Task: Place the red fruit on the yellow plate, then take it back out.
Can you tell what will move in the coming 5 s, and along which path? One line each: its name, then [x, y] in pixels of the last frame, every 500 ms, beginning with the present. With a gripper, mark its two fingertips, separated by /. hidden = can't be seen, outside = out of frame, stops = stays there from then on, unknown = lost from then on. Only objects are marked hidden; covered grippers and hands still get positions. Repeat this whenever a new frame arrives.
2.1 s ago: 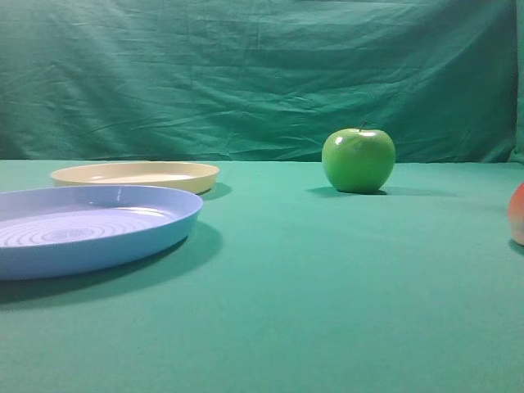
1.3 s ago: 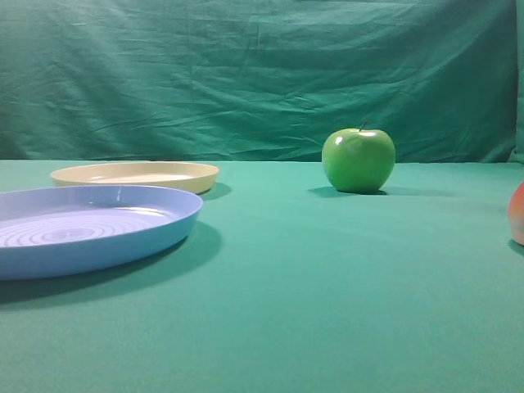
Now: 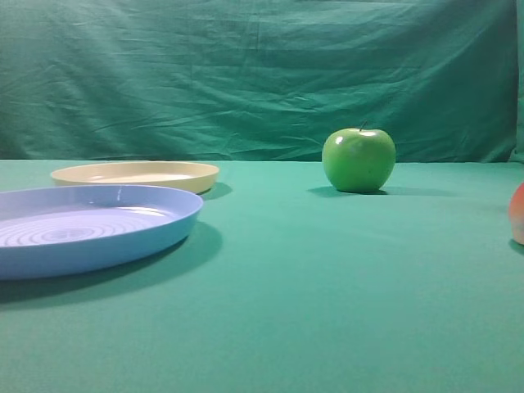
red fruit: [519, 214] [519, 214] [519, 214] [519, 214] [506, 183] [414, 79] [232, 32] [159, 134] [138, 159] [135, 163] [135, 163]
black robot gripper: outside outside outside [513, 175]/[522, 168] [492, 193]/[516, 182] [390, 82]/[438, 70] [213, 29]/[248, 22] [142, 132]/[175, 124] [111, 160]/[177, 153] [147, 50]/[186, 53] outside

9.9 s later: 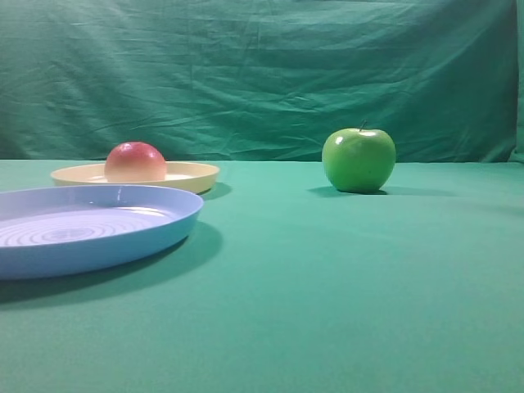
red fruit: [135, 163] [135, 163] [135, 163] [135, 163] [137, 163] [140, 164] [142, 164] hidden hidden [517, 67] [515, 183]
black robot gripper: outside outside [277, 5]/[285, 7] [208, 40]/[218, 42] [143, 96]/[162, 95] [130, 141]/[163, 134] [122, 171]/[165, 160] outside outside outside [519, 201]/[522, 192]

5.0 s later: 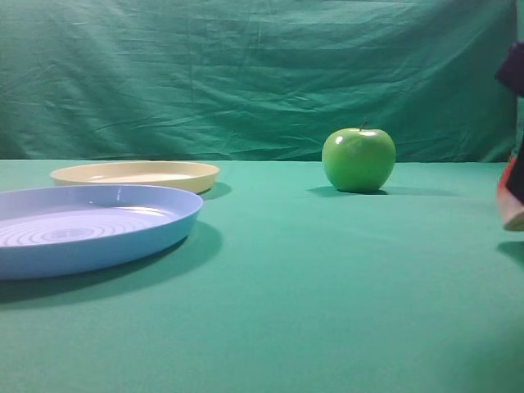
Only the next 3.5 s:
red fruit: [515, 194] [517, 213] [517, 219] stops
black robot gripper: [519, 201]/[522, 192] [495, 202]/[522, 196] outside outside outside outside outside outside

